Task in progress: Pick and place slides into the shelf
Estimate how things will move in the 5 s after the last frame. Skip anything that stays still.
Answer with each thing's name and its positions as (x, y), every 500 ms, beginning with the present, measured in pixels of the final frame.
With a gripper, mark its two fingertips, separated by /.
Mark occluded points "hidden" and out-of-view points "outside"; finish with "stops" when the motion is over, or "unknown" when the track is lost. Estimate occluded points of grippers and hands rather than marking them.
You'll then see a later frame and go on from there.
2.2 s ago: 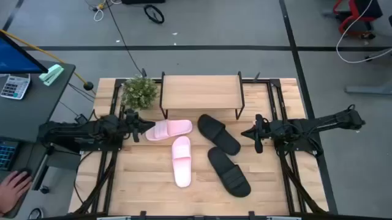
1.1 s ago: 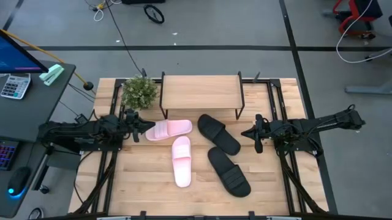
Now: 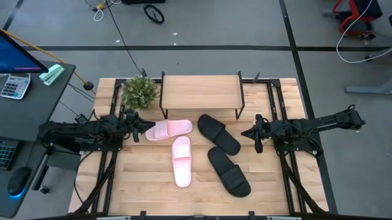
robot's left gripper: (155, 124)/(155, 125) (155, 124)/(155, 124) (155, 124)/(155, 125) (155, 124)/(155, 125) (155, 124)/(155, 125) (155, 124)/(155, 125) (154, 121)/(154, 122) (145, 109)/(145, 110) (146, 99)/(146, 100) (162, 101)/(163, 104) (166, 106)/(168, 110)
robot's right gripper: (241, 134)/(241, 134) (241, 134)/(241, 134) (241, 134)/(241, 134) (241, 134)/(241, 134) (241, 134)/(241, 133) (241, 131)/(241, 131) (245, 123)/(245, 123) (242, 120)/(242, 119) (248, 111)/(248, 111) (260, 105)/(260, 105) (260, 112)/(260, 112)

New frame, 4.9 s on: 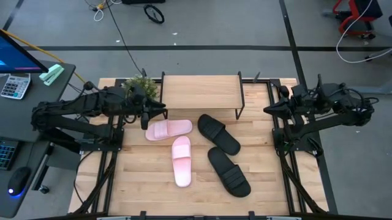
robot's right gripper: (261, 111)/(261, 110) (254, 121)/(254, 121) (250, 121)/(250, 121) (245, 128)/(247, 124) (240, 131)/(246, 126) (225, 133)/(232, 133) (228, 134)/(234, 136) (237, 142)/(244, 143) (238, 143)/(245, 144) (234, 144)/(240, 146) (232, 143)/(236, 144)

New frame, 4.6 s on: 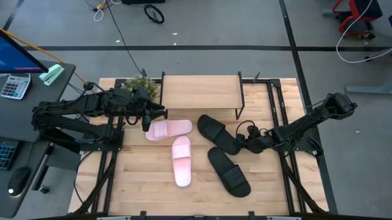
black slide sandal: (219, 134) (217, 134) (215, 133) (211, 133) (208, 125) (204, 100) (200, 77) (193, 81) (196, 78) (180, 71) (177, 75)
robot's left gripper: (165, 108)/(167, 112) (165, 108)/(167, 112) (165, 107)/(166, 111) (165, 107)/(166, 111) (165, 107)/(166, 111) (164, 104)/(166, 109) (163, 101)/(166, 106) (164, 100)/(166, 105) (165, 97)/(168, 102) (160, 96)/(162, 101) (141, 89)/(142, 94)
robot's right gripper: (233, 143)/(239, 145) (232, 143)/(235, 144) (229, 145)/(231, 146) (227, 145)/(228, 145) (232, 128)/(233, 129) (229, 100)/(230, 101) (211, 97)/(213, 98) (205, 99)/(206, 100) (204, 99)/(205, 101) (187, 89)/(188, 90) (182, 85)/(183, 87)

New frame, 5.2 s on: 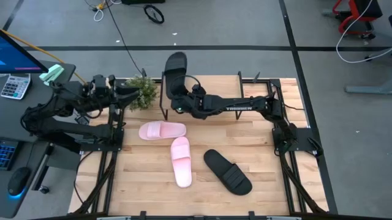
robot's right gripper: (180, 90)/(182, 92) (179, 93)/(180, 95) (178, 93)/(179, 95) (177, 94)/(179, 96) (177, 93)/(179, 96) (176, 93)/(179, 97) (174, 93)/(178, 98) (173, 91)/(178, 97) (176, 91)/(178, 94) (173, 92)/(178, 97) (170, 94)/(177, 101)

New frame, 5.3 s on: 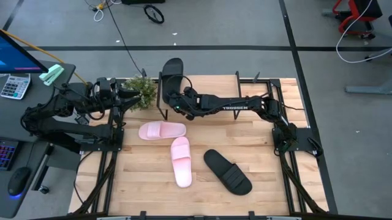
robot's left gripper: (141, 93)/(142, 98) (141, 93)/(142, 99) (145, 102)/(145, 108) (150, 111)/(150, 118) (162, 115)/(162, 121) (167, 120)/(166, 125) (167, 122)/(166, 127) (172, 110)/(172, 115) (180, 110)/(181, 115) (193, 115)/(194, 120) (195, 124)/(196, 128)
robot's right gripper: (169, 98)/(176, 104) (170, 108)/(179, 112) (197, 131)/(208, 134) (207, 153)/(218, 155) (217, 158)/(227, 158) (244, 139)/(251, 134) (263, 133)/(263, 127) (253, 117)/(250, 109) (248, 128)/(247, 122) (260, 136)/(258, 130) (255, 145)/(255, 141)

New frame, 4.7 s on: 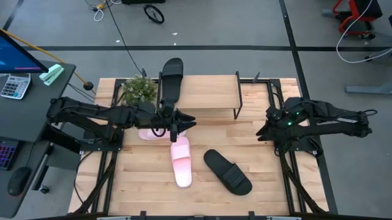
robot's left gripper: (195, 119)/(197, 124) (195, 126)/(196, 131) stops
robot's right gripper: (257, 140)/(256, 135) (255, 149)/(254, 145) (256, 156)/(256, 152) (255, 160)/(256, 156) (256, 164)/(258, 159) (255, 163)/(257, 159) (256, 164)/(258, 160) (256, 168)/(258, 164) (250, 170)/(252, 165) (242, 167)/(244, 161) (246, 174)/(250, 171)

